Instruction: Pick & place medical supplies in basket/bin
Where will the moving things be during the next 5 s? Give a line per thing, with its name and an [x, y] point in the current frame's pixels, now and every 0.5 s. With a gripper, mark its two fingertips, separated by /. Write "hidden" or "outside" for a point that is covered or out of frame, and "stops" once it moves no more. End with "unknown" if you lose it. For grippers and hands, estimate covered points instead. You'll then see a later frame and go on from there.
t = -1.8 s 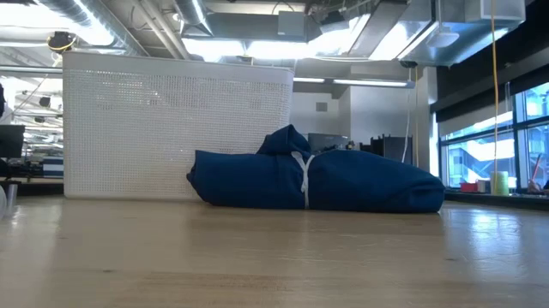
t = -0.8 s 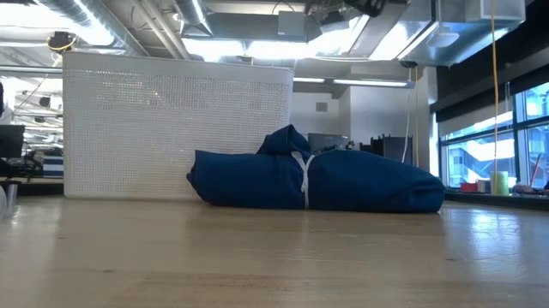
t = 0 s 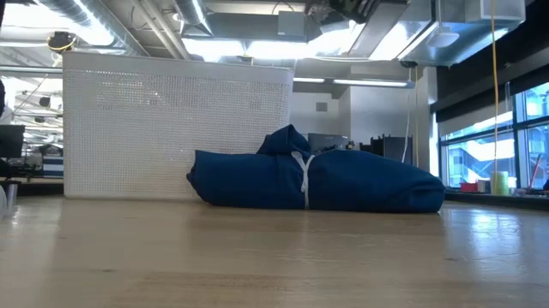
robot's left gripper: outside outside outside outside [252, 61]/[255, 55] [195, 107]/[200, 104] [196, 138]/[202, 135] [204, 152]/[209, 148] [215, 149]/[221, 144] [223, 142]/[228, 137] [211, 125]/[216, 122]
robot's right gripper: outside outside outside outside outside/[325, 39] [322, 31]/[319, 65] [317, 51]/[320, 78] [317, 51]/[320, 78] [317, 50]/[320, 78] [317, 51]/[320, 78] [322, 54]/[326, 82]

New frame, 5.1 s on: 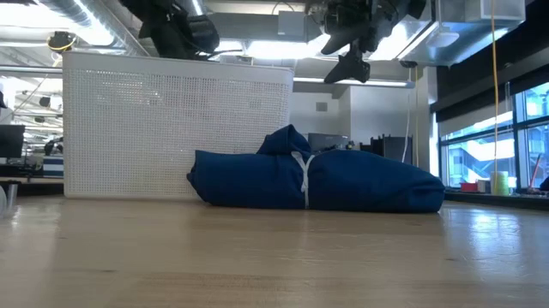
robot's left gripper: [204, 128]/[209, 125] [203, 147]/[208, 144] [209, 169]/[214, 167] [212, 164]/[219, 160] [220, 94]/[227, 88] outside outside outside outside outside outside
robot's right gripper: [323, 55]/[326, 82] [323, 55]/[325, 82] [323, 55]/[326, 82] [323, 55]/[326, 83] [324, 55]/[326, 83] [322, 51]/[327, 80] [347, 15]/[345, 55] outside/[360, 30] outside/[351, 36] outside/[358, 39] outside/[366, 32]

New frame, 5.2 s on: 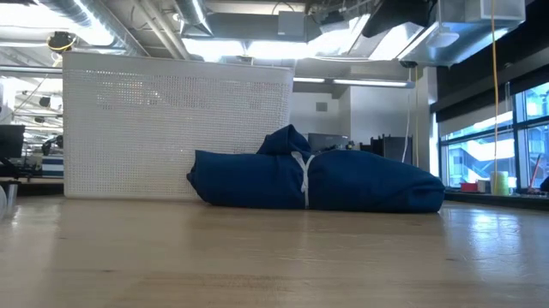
robot's left gripper: outside outside [95, 19]/outside [65, 87]/outside [14, 151]/outside outside outside outside outside outside [97, 54]/[73, 11]

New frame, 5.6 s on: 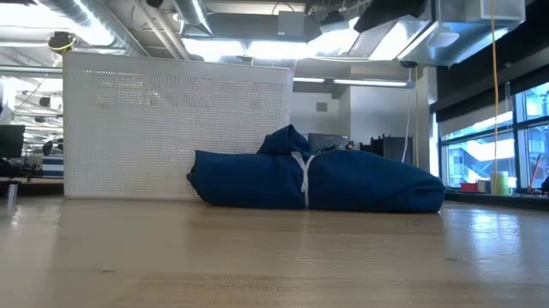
robot's left gripper: outside [188, 46]/[194, 38] [191, 103]/[191, 98] [201, 118]/[192, 119] [213, 137]/[200, 137] [212, 152]/[200, 151] [210, 134]/[198, 134] [186, 144]/[174, 143] [182, 166]/[169, 166] [198, 175]/[184, 176] [204, 169]/[186, 171]
robot's right gripper: outside/[357, 31] [340, 43]/[349, 64] [331, 66]/[343, 79] [330, 71]/[343, 82] [330, 71]/[343, 83] [332, 72]/[344, 83] stops

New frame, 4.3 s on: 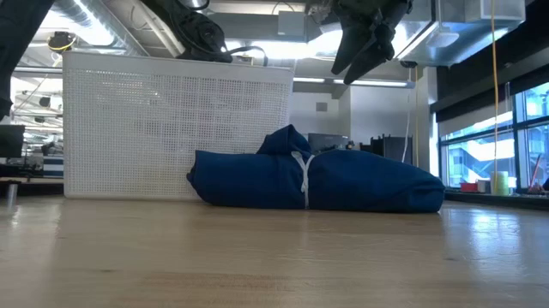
robot's left gripper: [186, 174]/[173, 174] [203, 173]/[185, 175] [204, 160]/[186, 162] [223, 107]/[212, 111] [254, 21]/[254, 20] [338, 4]/[338, 4] outside outside outside outside outside
robot's right gripper: [334, 74]/[346, 84] [334, 74]/[346, 84] [334, 74]/[346, 84] [340, 78]/[351, 87] [348, 83]/[361, 93] [366, 87]/[386, 99] [422, 52]/[449, 72] outside outside outside outside

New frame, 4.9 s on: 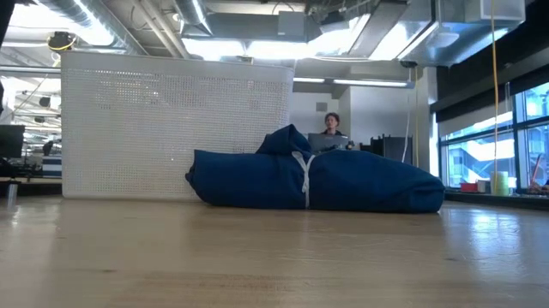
white packet with blue logos: hidden [468, 207] [409, 206] [385, 204] [395, 204] [394, 204] [392, 204] [391, 204] [385, 198] [378, 190] [373, 183]
robot's left gripper: outside [222, 9]/[222, 9] [222, 9]/[223, 8] [237, 7]/[237, 6] [277, 26]/[290, 11] [315, 130]/[324, 128] [307, 170]/[309, 170] [301, 200]/[301, 200] [280, 227]/[280, 227] [288, 223]/[290, 224] [279, 163]/[283, 163]
robot's right gripper: outside outside/[513, 198] [380, 203]/[348, 200] [364, 135]/[334, 152] [414, 4]/[398, 66] [490, 103]/[478, 154] [407, 146]/[427, 192] [384, 162]/[407, 205] [352, 147]/[368, 202] [356, 150]/[365, 184] [355, 151]/[360, 176]

